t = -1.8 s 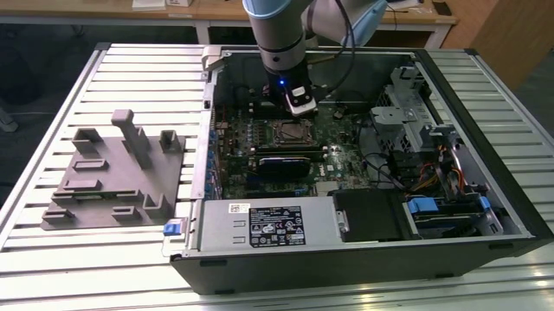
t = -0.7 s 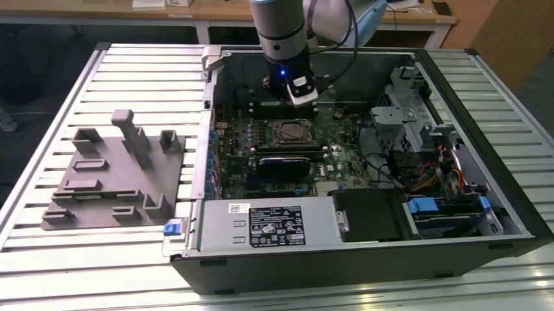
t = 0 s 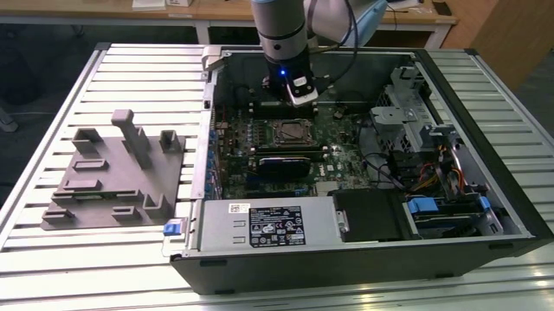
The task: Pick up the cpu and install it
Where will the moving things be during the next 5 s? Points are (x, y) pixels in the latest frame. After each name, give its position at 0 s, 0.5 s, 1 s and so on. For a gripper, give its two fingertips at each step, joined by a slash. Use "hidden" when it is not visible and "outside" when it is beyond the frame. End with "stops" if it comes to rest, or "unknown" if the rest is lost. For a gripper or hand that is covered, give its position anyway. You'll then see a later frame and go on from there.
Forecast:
gripper: (297, 114)/(297, 114) (295, 117)/(294, 117) (293, 120)/(293, 120) (293, 124)/(293, 124) (293, 128)/(293, 128) stops

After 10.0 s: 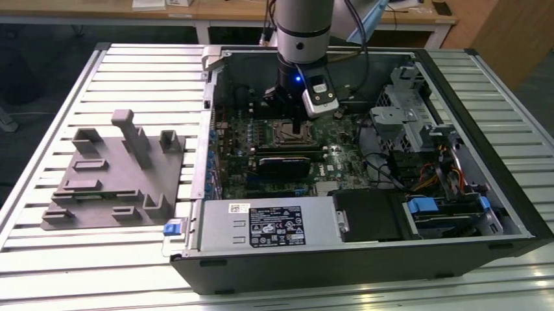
gripper: (297, 135)/(297, 135) (297, 136)/(297, 136) (297, 139)/(297, 139) (297, 140)/(297, 140) (295, 142)/(295, 142) (292, 143)/(291, 143) (287, 145)/(287, 145) (285, 147)/(284, 147) stops

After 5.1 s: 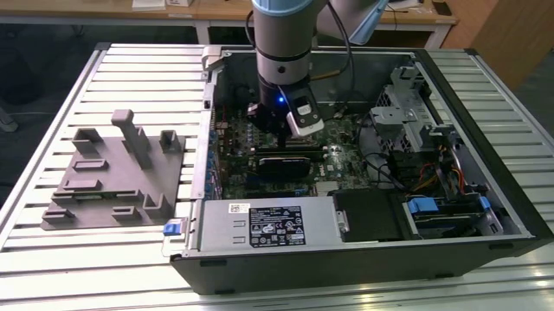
gripper: (282, 147)/(282, 147) (283, 146)/(282, 146) (283, 144)/(282, 144) (283, 145)/(283, 145) (283, 145)/(283, 145) (283, 143)/(283, 143) (283, 140)/(283, 140) (284, 138)/(283, 138) stops

